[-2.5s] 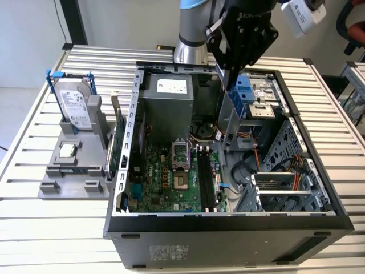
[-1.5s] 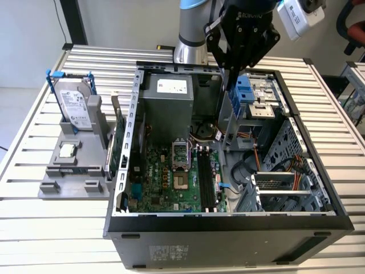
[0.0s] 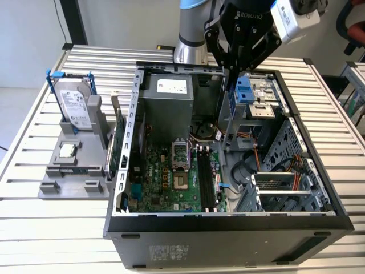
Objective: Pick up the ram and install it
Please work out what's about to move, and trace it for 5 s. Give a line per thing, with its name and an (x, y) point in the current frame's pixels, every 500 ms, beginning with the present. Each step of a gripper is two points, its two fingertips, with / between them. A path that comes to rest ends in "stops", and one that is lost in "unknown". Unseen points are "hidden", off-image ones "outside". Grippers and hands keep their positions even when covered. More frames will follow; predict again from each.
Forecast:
blue RAM stick: (229, 94) (229, 94) (229, 94) (229, 94) (229, 95) (229, 97) (230, 101) (230, 105) (230, 108) stops
gripper: (193, 76)/(193, 76) (193, 76)/(193, 76) (193, 76)/(193, 76) (193, 76)/(193, 76) (193, 77)/(193, 77) (193, 78)/(193, 78) (194, 81)/(194, 81) (195, 84)/(195, 84) (195, 87)/(195, 87) stops

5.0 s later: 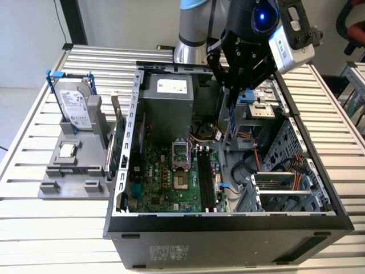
blue RAM stick: (230, 110) (229, 112) (229, 115) (229, 117) (228, 122) (228, 126) (228, 129) (227, 131) (226, 134) (226, 137) (225, 140)
gripper: (195, 88)/(195, 88) (195, 88)/(195, 88) (195, 90)/(195, 90) (195, 92)/(195, 92) (195, 94)/(195, 94) (194, 101)/(194, 101) (194, 102)/(194, 102) (193, 103)/(193, 103) (193, 105)/(193, 105) (192, 108)/(192, 108) (192, 111)/(192, 111)

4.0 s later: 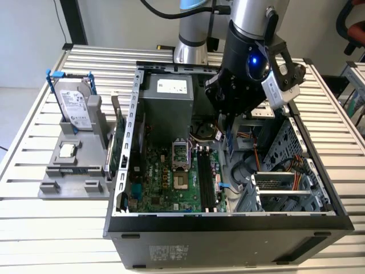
blue RAM stick: (226, 134) (226, 137) (225, 140) (225, 142) (225, 142) (224, 143) (224, 144) (224, 145) (224, 146) stops
gripper: (193, 105)/(193, 105) (192, 108)/(192, 108) (192, 111)/(192, 111) (191, 113)/(191, 113) (191, 113)/(191, 113) (191, 113)/(191, 113) (191, 114)/(191, 114) (190, 115)/(190, 115) stops

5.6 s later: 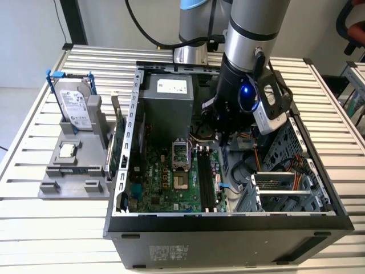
blue RAM stick: (222, 149) (222, 151) (221, 154) (220, 156) (219, 158) (218, 160) (218, 162) (217, 164) (216, 166) (215, 168) (215, 170)
gripper: (190, 118)/(190, 118) (189, 120)/(189, 120) (188, 123)/(188, 123) (188, 125)/(188, 125) (187, 127)/(187, 127) (186, 129)/(186, 129) (186, 130)/(186, 130) (185, 132)/(185, 132) (185, 134)/(185, 134) (184, 135)/(184, 135) (184, 137)/(184, 137)

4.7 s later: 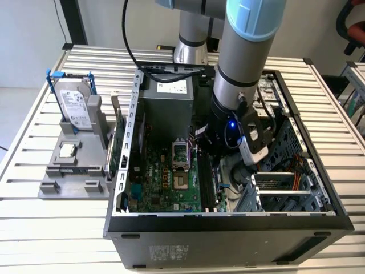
blue RAM stick: (215, 169) (215, 171) (214, 173) (214, 175) (214, 176) stops
gripper: (184, 136)/(184, 136) (184, 138)/(184, 138) (184, 140)/(184, 140) (184, 142)/(184, 142) stops

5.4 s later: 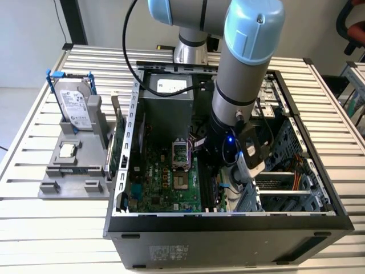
gripper: (185, 144)/(185, 144) (185, 144)/(185, 144) (184, 144)/(184, 144) (184, 144)/(184, 144) (183, 145)/(183, 145) (183, 146)/(183, 146) (183, 146)/(183, 146) (183, 146)/(183, 146) (183, 147)/(183, 147) (183, 147)/(183, 147) (197, 139)/(169, 150)

